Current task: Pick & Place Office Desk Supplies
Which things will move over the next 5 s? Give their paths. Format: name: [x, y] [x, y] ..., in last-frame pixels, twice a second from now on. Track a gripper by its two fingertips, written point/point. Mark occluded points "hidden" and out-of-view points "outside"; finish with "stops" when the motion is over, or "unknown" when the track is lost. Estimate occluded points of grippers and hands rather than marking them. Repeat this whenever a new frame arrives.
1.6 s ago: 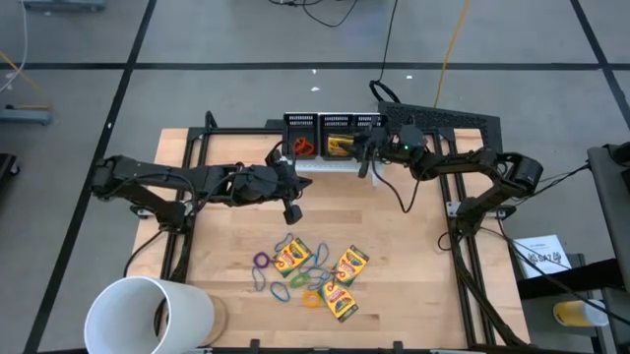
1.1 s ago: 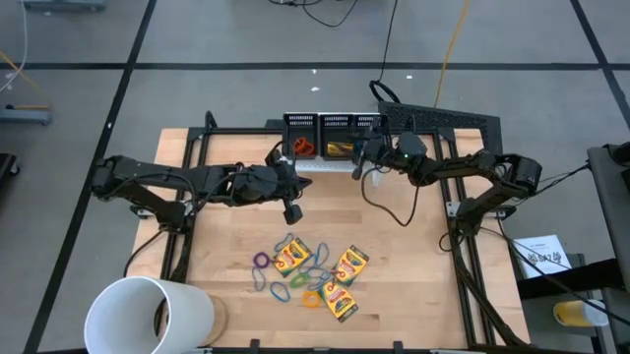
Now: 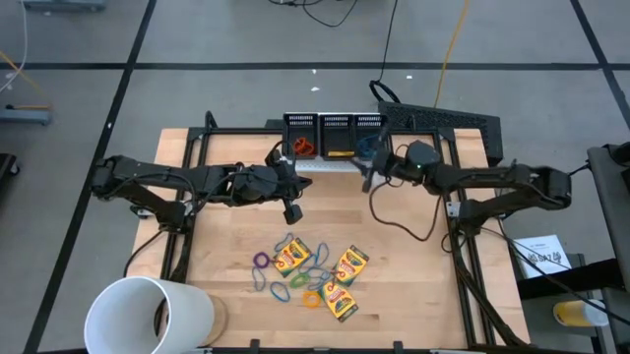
yellow crayon box: [340, 154] [340, 154] [340, 154] [341, 147] [337, 141] stops
robot's left gripper: [311, 180]/[312, 182] [311, 179]/[312, 182] [311, 179]/[312, 181] [311, 179]/[312, 181] [311, 179]/[312, 181] [306, 192]/[306, 194] [288, 228]/[288, 230] [282, 248]/[282, 251] [280, 241]/[280, 252] [274, 245]/[274, 253] [276, 248]/[276, 254]
robot's right gripper: [343, 156]/[346, 145] [342, 185]/[343, 174] [336, 168]/[336, 168] [343, 145]/[343, 145] [347, 134]/[347, 134] [358, 165]/[358, 165] [372, 189]/[372, 189] stops

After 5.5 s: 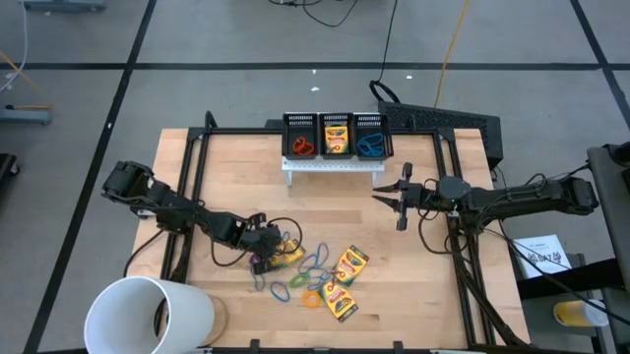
yellow crayon box: [285, 255] [285, 260] [287, 261] [290, 261] [292, 260] [292, 255] [292, 256] [294, 261] [296, 262] [303, 260] [309, 253]
robot's left gripper: [274, 244]/[275, 250] [275, 244]/[276, 250] [285, 250]/[286, 256] [286, 250]/[287, 256] [287, 246]/[287, 252] [287, 245]/[288, 246] [287, 244]/[287, 244] [290, 251]/[290, 251] [291, 254]/[291, 255] [293, 252]/[294, 254] [297, 247]/[297, 247]
robot's right gripper: [372, 195]/[372, 191] [355, 213]/[354, 204] [351, 213]/[350, 203] [351, 214]/[351, 205] [349, 229]/[348, 220] [349, 229]/[347, 220] [348, 234]/[346, 225] [336, 249]/[332, 241] [326, 253]/[321, 245] [326, 250]/[322, 242] [326, 245]/[322, 237]

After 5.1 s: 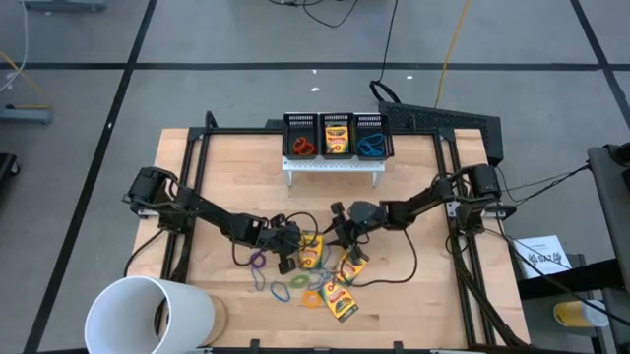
yellow crayon box: [310, 251] [310, 251] [309, 252] [310, 253] [316, 250] [322, 247] [328, 242] [336, 235] [346, 233] [347, 231] [342, 229]
robot's left gripper: [297, 247]/[297, 247] [299, 247]/[300, 248] [299, 247]/[300, 248] [299, 247]/[300, 248] [299, 247]/[300, 248] [303, 247]/[303, 249] [318, 242]/[319, 245] [333, 232]/[333, 236] [336, 234]/[332, 245] [343, 241]/[338, 252] [346, 237]/[343, 245]
robot's right gripper: [324, 243]/[321, 235] [315, 249]/[312, 241] [312, 240]/[309, 231] [312, 243]/[309, 235] [313, 245]/[312, 244] [319, 233]/[319, 233] [327, 224]/[327, 224] [337, 216]/[337, 216] [346, 214]/[346, 214] [344, 211]/[344, 211] [342, 209]/[342, 209]

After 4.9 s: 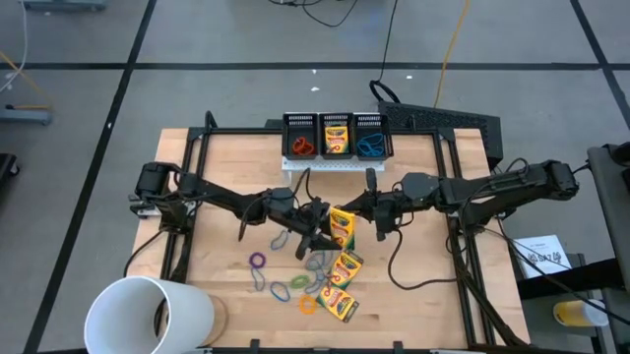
yellow crayon box: [342, 229] [343, 228] [342, 229] [343, 214] [339, 214] [339, 211] [339, 210] [339, 212] [339, 213] [339, 213] [341, 208]
robot's left gripper: [346, 239]/[342, 249] [346, 239]/[344, 242] [345, 240]/[343, 243] [344, 221]/[344, 225] [341, 216]/[341, 220] stops
robot's right gripper: [342, 209]/[342, 209] [342, 209]/[342, 209] [345, 194]/[345, 190] [357, 187]/[359, 174] [355, 211]/[353, 198] [354, 214]/[351, 203] [348, 213]/[346, 205] [347, 209]/[347, 209] [349, 211]/[348, 211] [348, 211]/[348, 211] [347, 204]/[346, 204]

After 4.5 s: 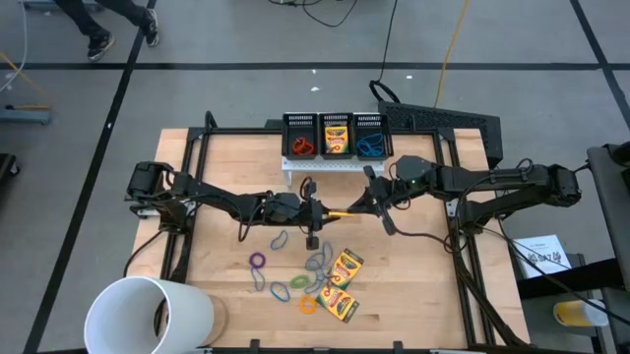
yellow crayon box: [339, 213] [341, 208] [344, 204] [346, 177] [348, 137] [343, 139] [340, 141] stops
robot's left gripper: [340, 214]/[340, 218] [340, 211]/[341, 218] [336, 206]/[339, 223] [311, 191]/[313, 209] [304, 185]/[306, 202] stops
robot's right gripper: [348, 211]/[348, 211] [347, 204]/[346, 204] [349, 201]/[349, 201] [353, 180]/[353, 180] [355, 134]/[355, 134] [346, 125]/[346, 125] [345, 133]/[345, 133] [346, 136]/[346, 136] [346, 130]/[346, 130] [346, 137]/[346, 137] [347, 142]/[347, 142]

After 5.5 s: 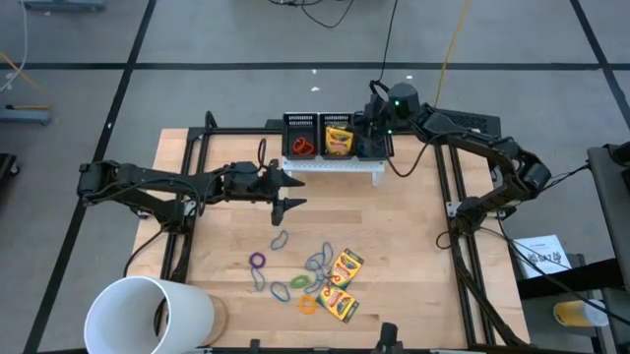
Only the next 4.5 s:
blue hair tie: [280, 240] [280, 240] [280, 240] [280, 240] [280, 240] [280, 240] [282, 239] [286, 237] [288, 237] [292, 231]
robot's left gripper: [305, 185]/[307, 201] [305, 185]/[307, 200] [305, 185]/[307, 200] [305, 185]/[307, 200] [304, 186]/[307, 201] [293, 219]/[294, 235] [280, 225]/[284, 240] [277, 227]/[282, 241] [280, 236]/[280, 237] [290, 230]/[290, 230]
robot's right gripper: [346, 129]/[346, 127] [340, 123]/[342, 115] [345, 150]/[346, 141] [366, 208]/[364, 199] [365, 245]/[362, 238] stops

